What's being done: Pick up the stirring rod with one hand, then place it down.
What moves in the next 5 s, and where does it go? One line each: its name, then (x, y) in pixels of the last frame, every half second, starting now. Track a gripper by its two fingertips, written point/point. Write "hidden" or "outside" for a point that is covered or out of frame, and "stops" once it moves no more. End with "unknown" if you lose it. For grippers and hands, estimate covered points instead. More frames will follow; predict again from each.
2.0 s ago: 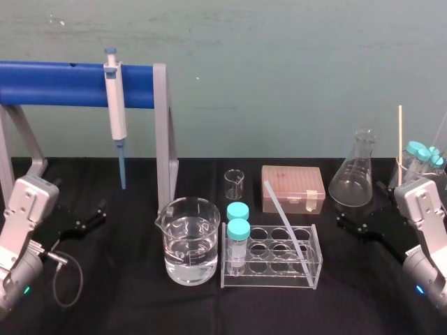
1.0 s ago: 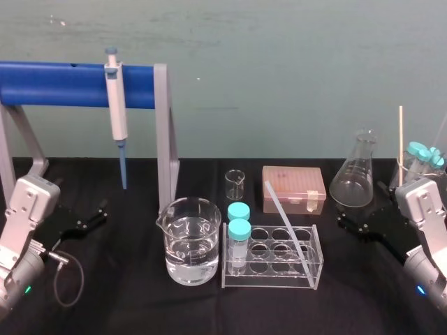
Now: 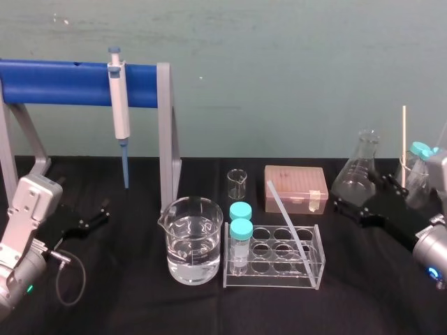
translucent white stirring rod: (291, 234) (291, 234) (291, 234) (291, 234) (292, 234) (293, 234) (293, 232) (294, 220) (307, 204) (319, 164) (329, 137)
robot's right gripper: (328, 190)/(364, 173) (285, 205)/(311, 183) (268, 224)/(291, 199) (267, 226)/(289, 201) (270, 220)/(284, 205) (278, 214)/(282, 211) (280, 214)/(282, 212) (284, 203)/(286, 201) (307, 187)/(309, 185) (323, 145)/(326, 142) (334, 120)/(337, 118)

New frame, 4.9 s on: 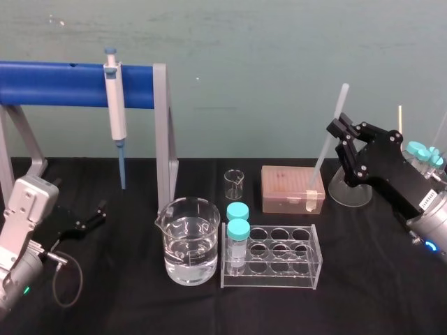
translucent white stirring rod: (329, 137) (328, 138) (327, 140) (325, 147) (325, 150) (323, 157) (322, 163) (320, 174) (315, 191) (309, 205) (306, 223)
robot's right gripper: (334, 121)/(337, 119) (332, 122)/(335, 120) (332, 125)/(335, 123) (330, 132)/(333, 129) (329, 134)/(332, 132) (328, 136)/(331, 133) (327, 137)/(330, 135) (317, 158)/(319, 156) (313, 173)/(316, 171) (305, 188)/(308, 186) (301, 207)/(303, 205)

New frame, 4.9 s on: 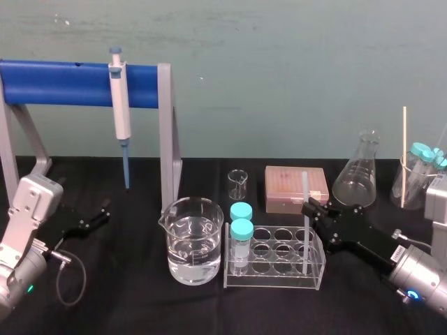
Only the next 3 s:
translucent white stirring rod: (306, 223) (307, 226) (298, 230) (293, 232) stops
robot's right gripper: (302, 205)/(304, 203) (300, 209)/(303, 207) (297, 211)/(303, 206) (289, 216)/(307, 199) (328, 187)/(364, 172) (342, 214)/(378, 207) (342, 213)/(379, 205)

